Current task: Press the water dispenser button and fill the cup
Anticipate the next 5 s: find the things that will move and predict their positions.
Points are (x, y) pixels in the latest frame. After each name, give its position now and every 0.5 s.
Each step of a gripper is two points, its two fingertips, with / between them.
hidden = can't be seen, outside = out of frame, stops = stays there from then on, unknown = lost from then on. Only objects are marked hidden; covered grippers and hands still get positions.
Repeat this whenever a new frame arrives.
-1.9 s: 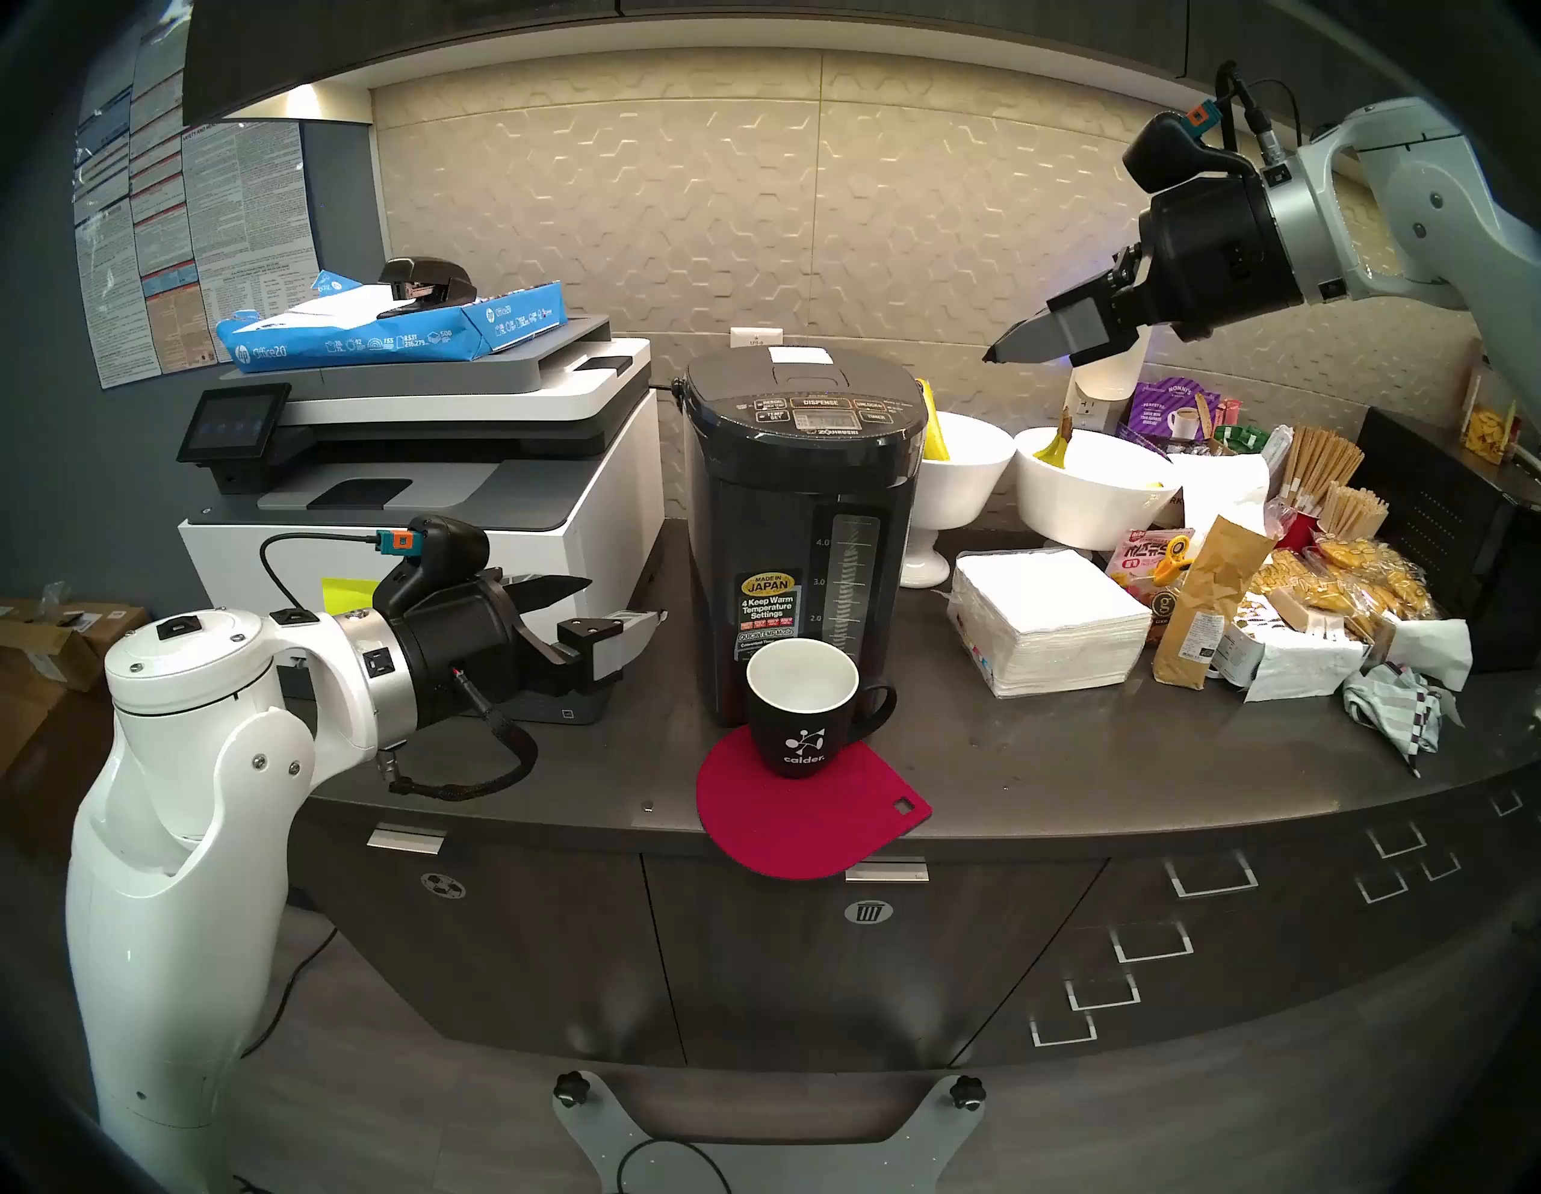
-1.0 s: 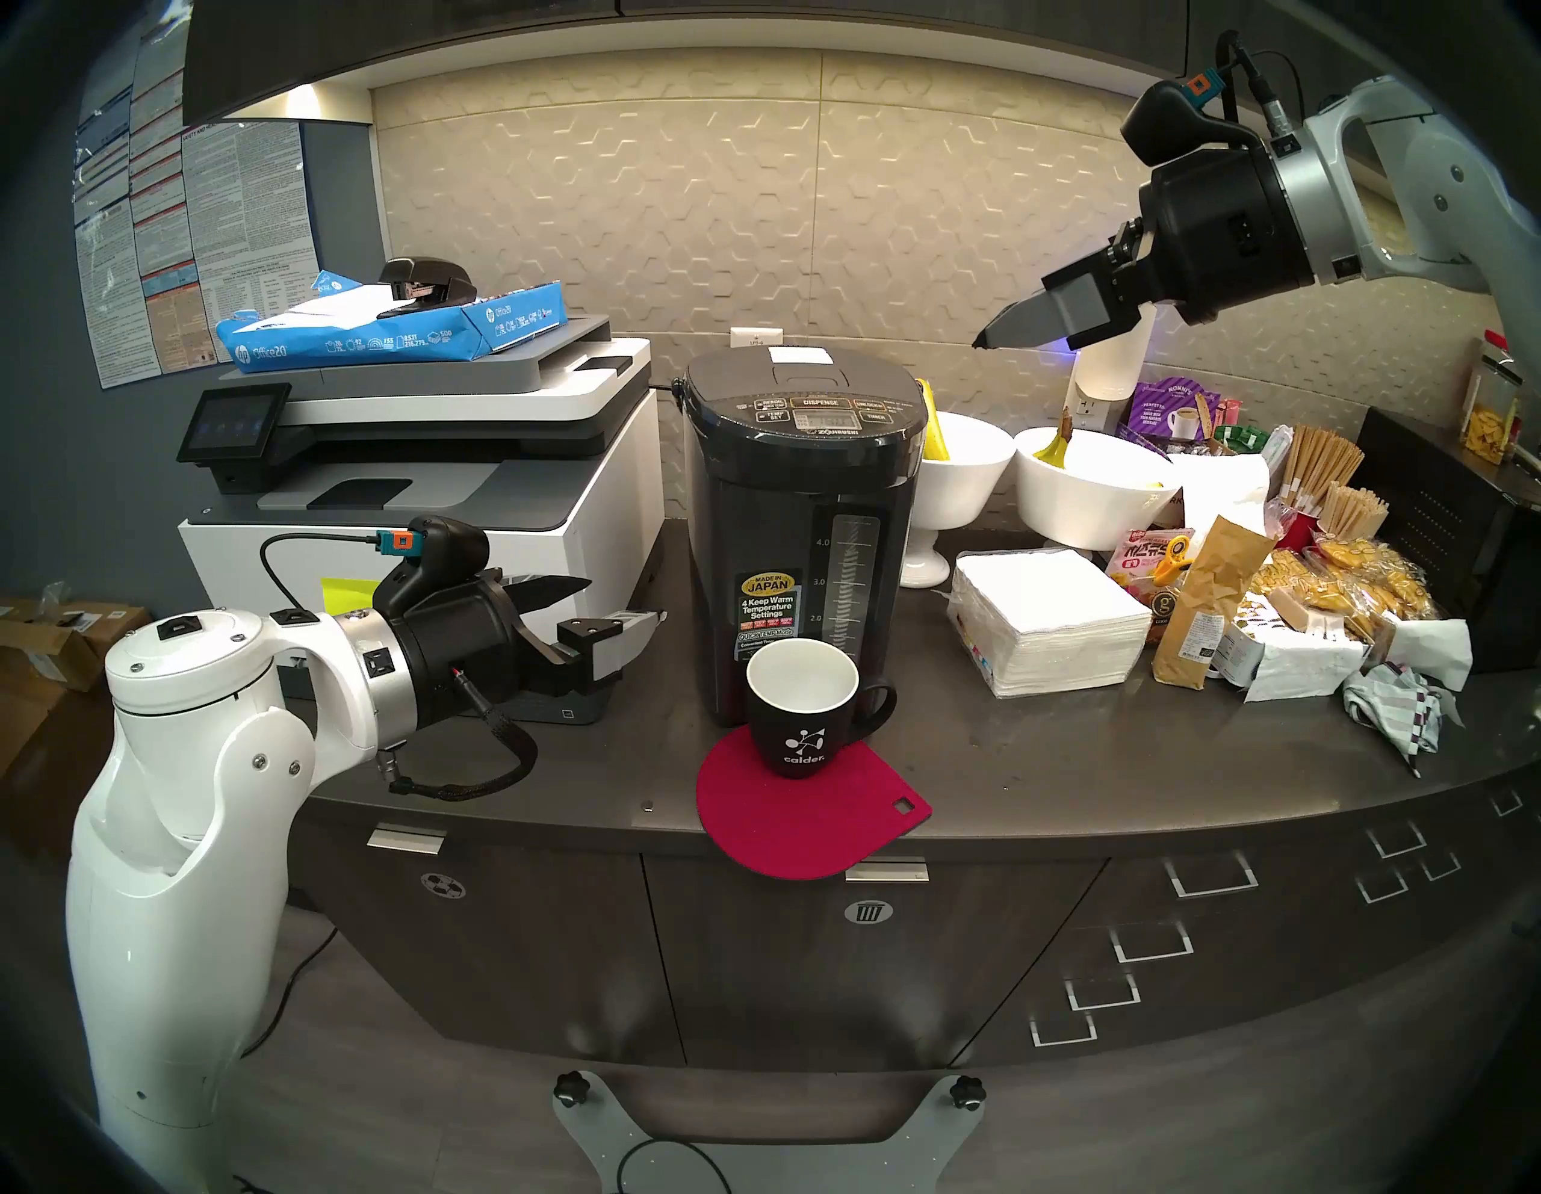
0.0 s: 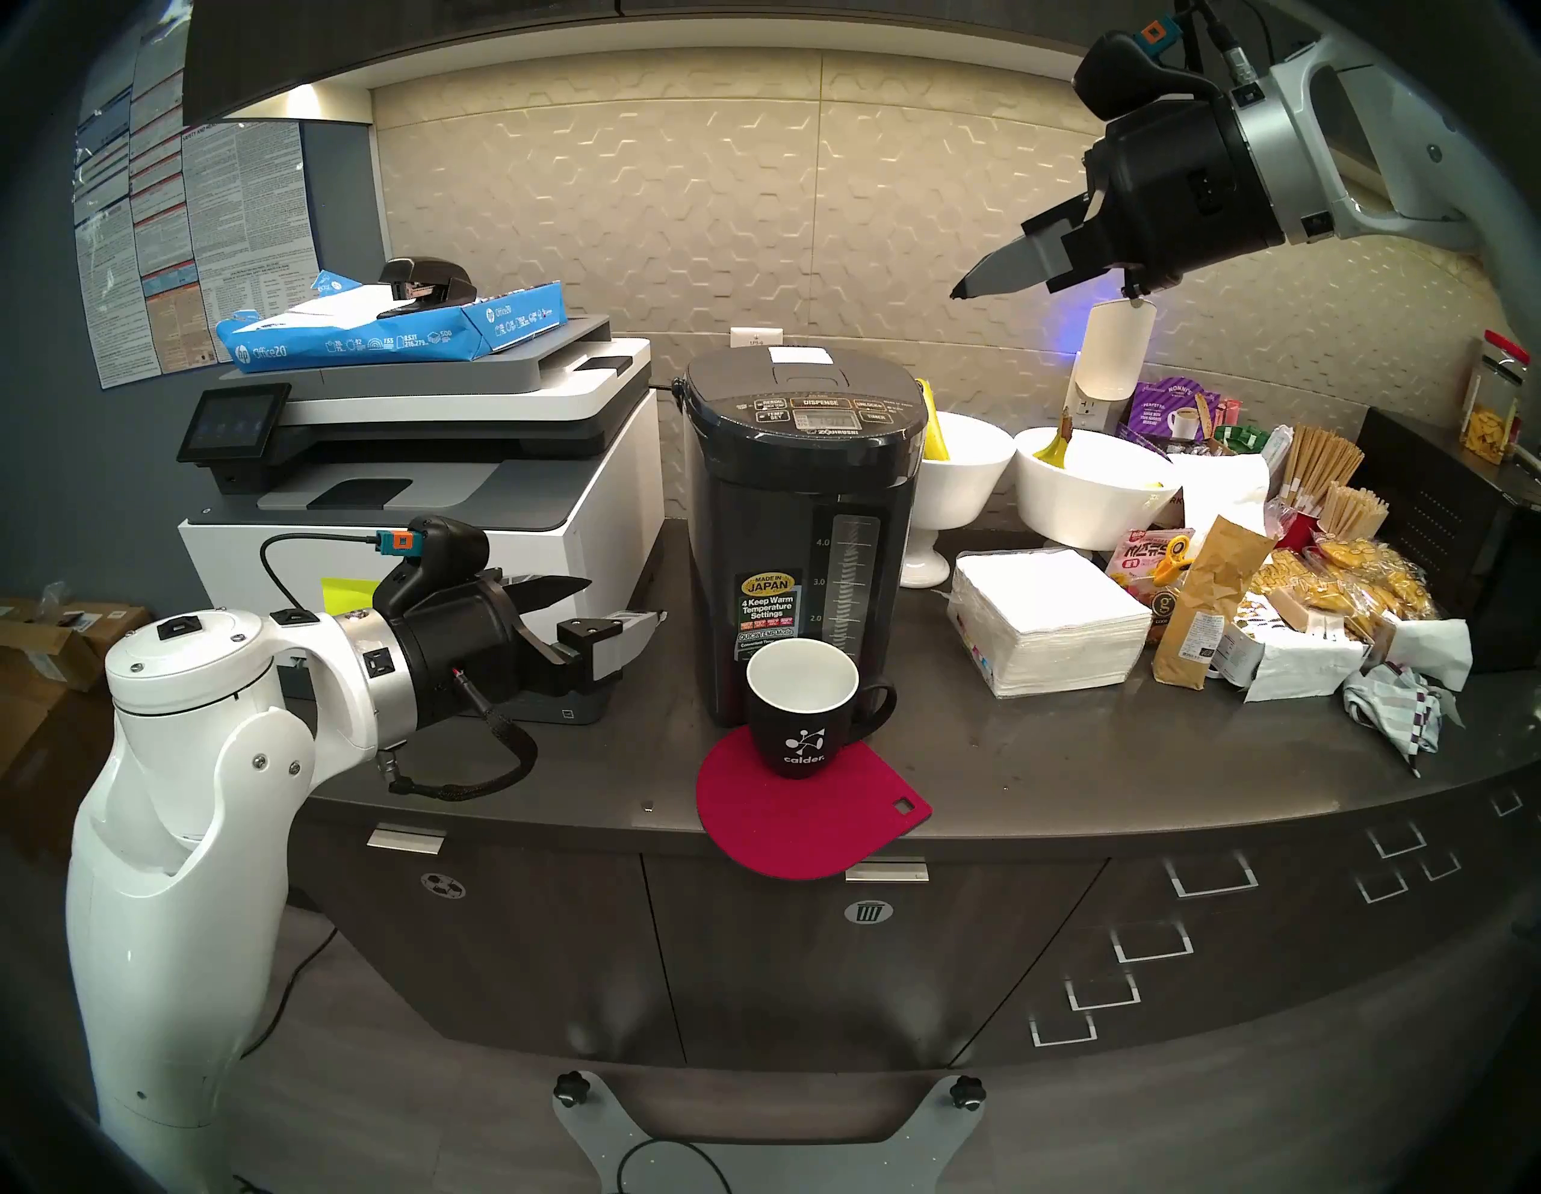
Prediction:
robot's right gripper: (977, 292)/(975, 294) (948, 322)/(946, 323) (918, 349)/(915, 351) (917, 351)/(915, 352) (941, 358)/(937, 360) (966, 338)/(919, 374) (967, 335)/(920, 370) (928, 313)/(879, 347) (881, 358)/(879, 359) (897, 379)/(896, 381) (900, 398)/(898, 399)

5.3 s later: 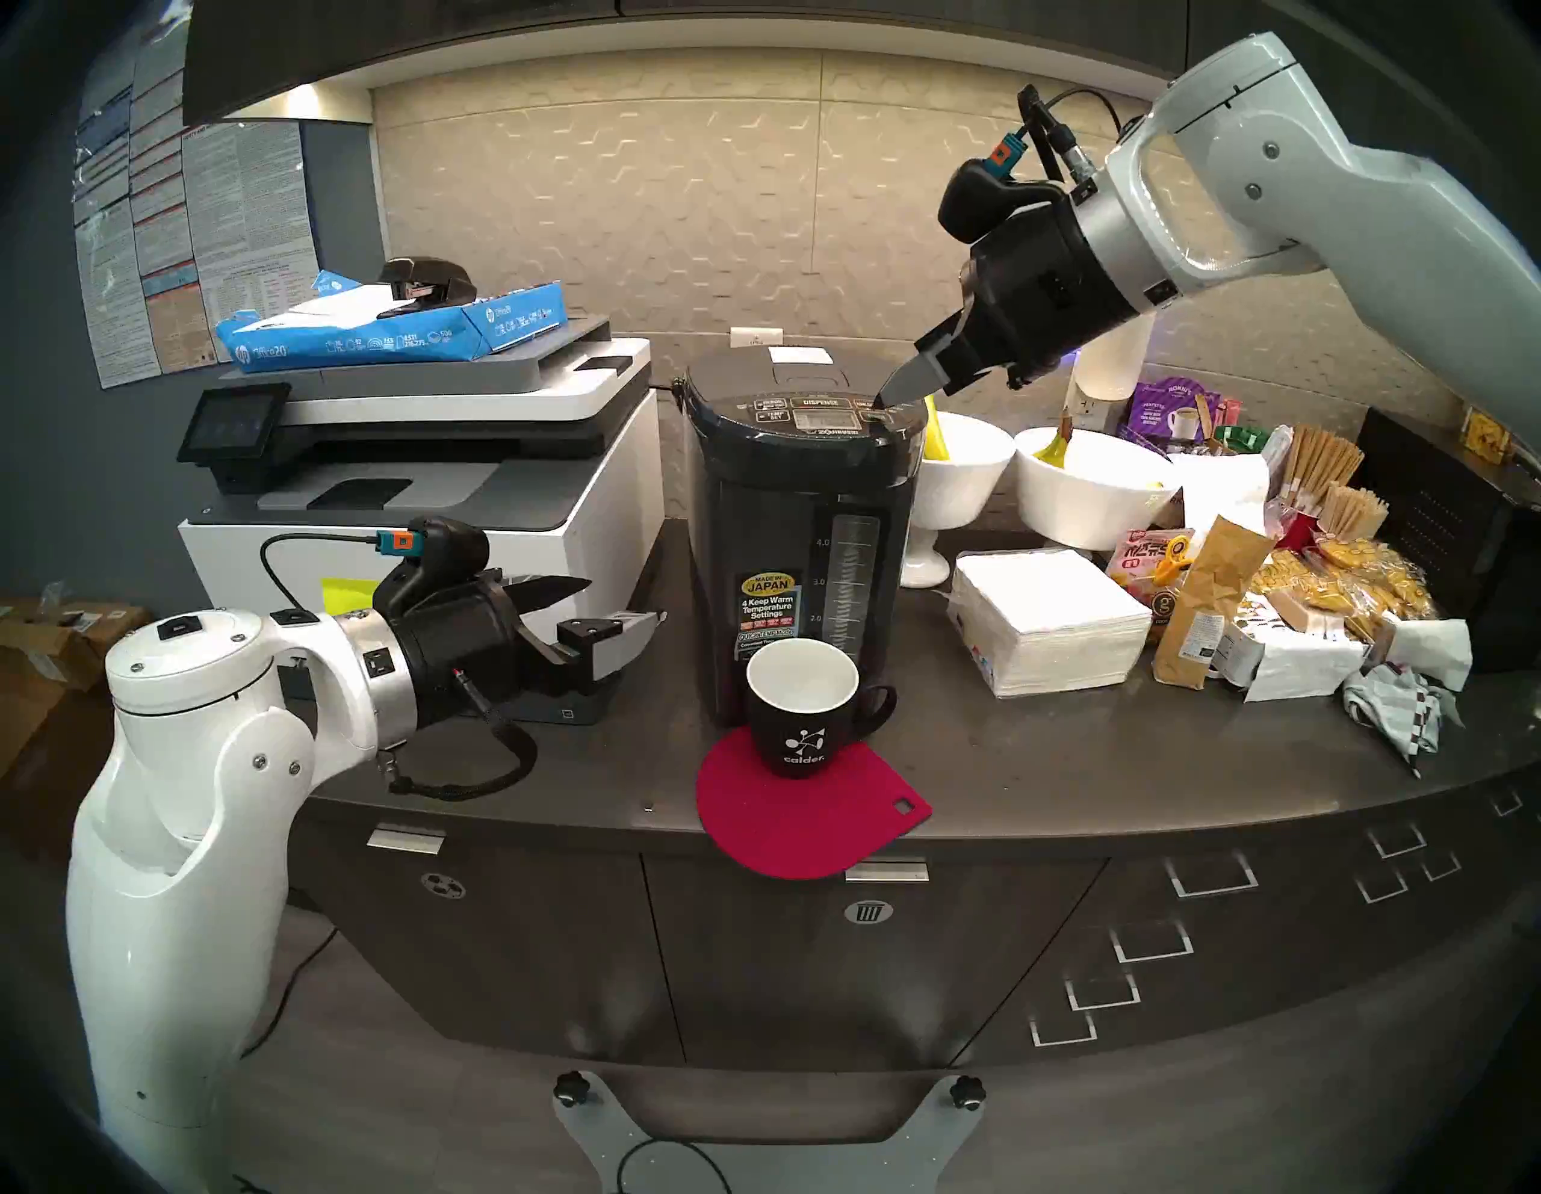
robot's right gripper: (892, 403)/(890, 404) (886, 402)/(885, 404) (884, 399)/(882, 400) (880, 403)/(879, 404) (885, 413)/(884, 415) (880, 403)/(878, 404) (866, 392)/(864, 393) (850, 392)/(848, 394) (843, 389)/(841, 390) stops

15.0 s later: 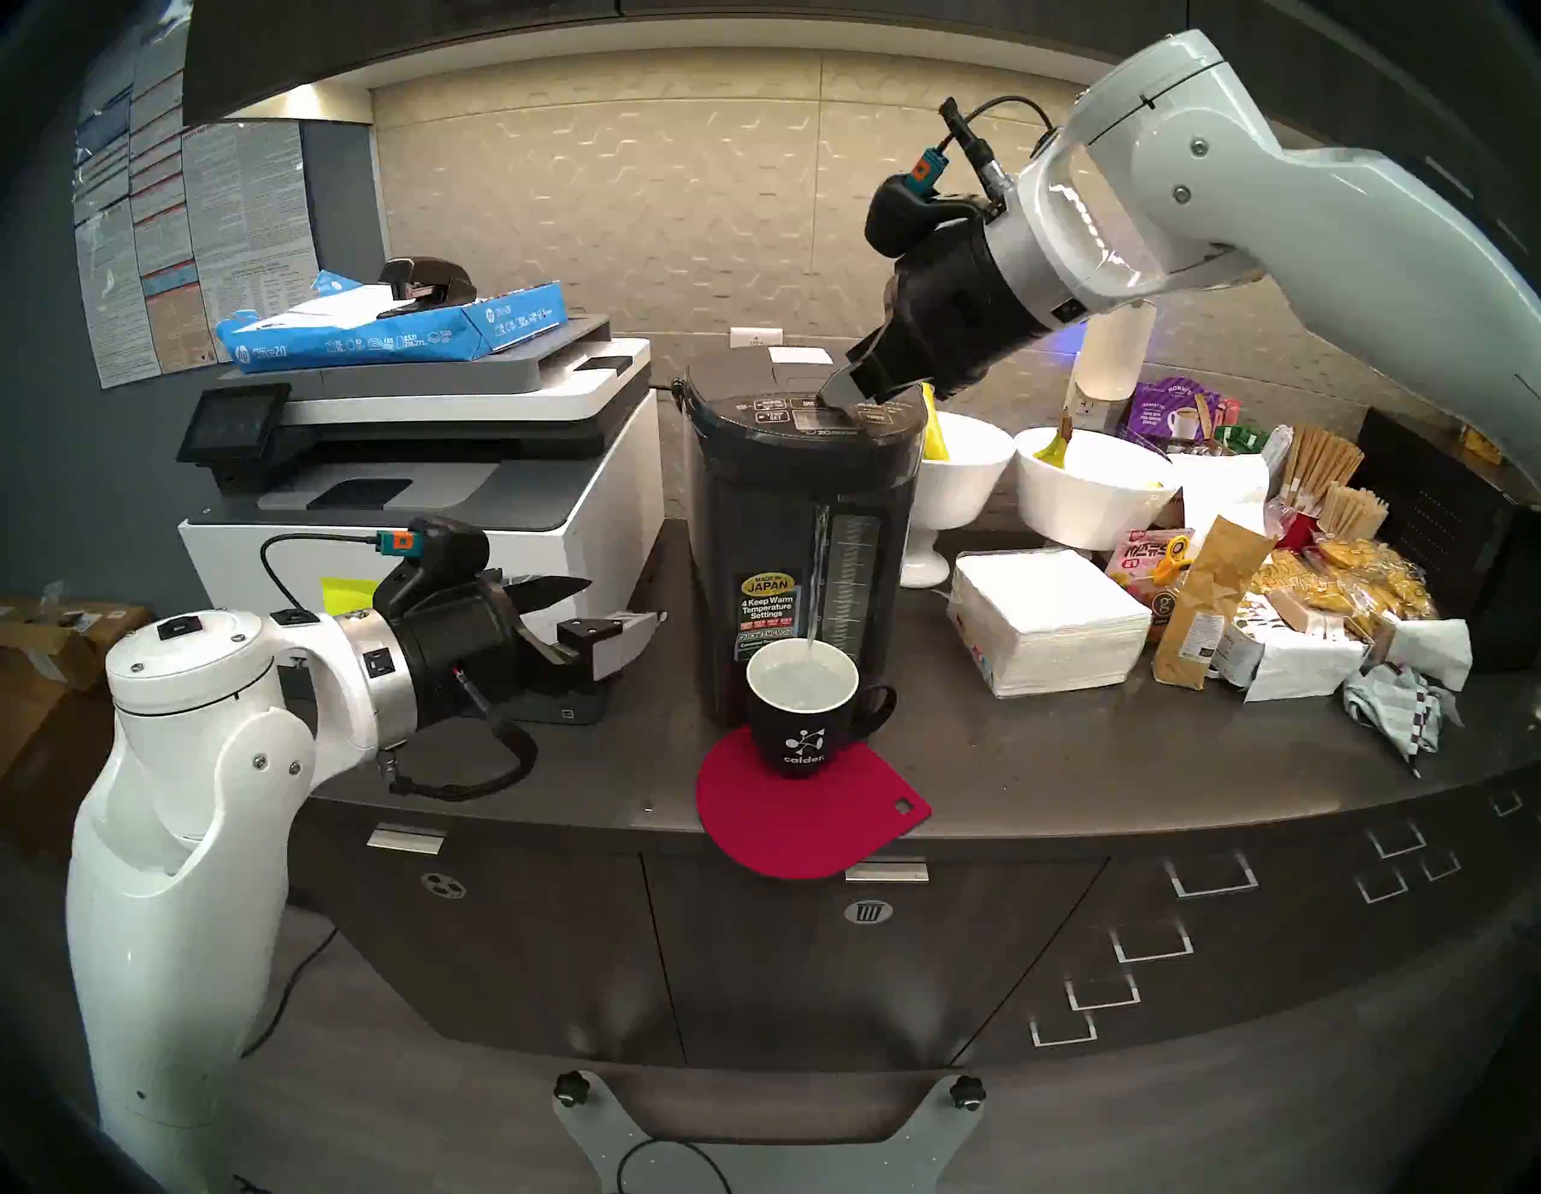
robot's right gripper: (835, 409)/(833, 411) (835, 409)/(833, 411) (834, 406)/(832, 408) (843, 398)/(840, 399) (868, 351)/(867, 352) (910, 331)/(909, 332) (944, 335)/(942, 336) (981, 330)/(979, 331) (1018, 282)/(1016, 283) (1040, 259)/(1039, 260) (1080, 263)/(1079, 264)

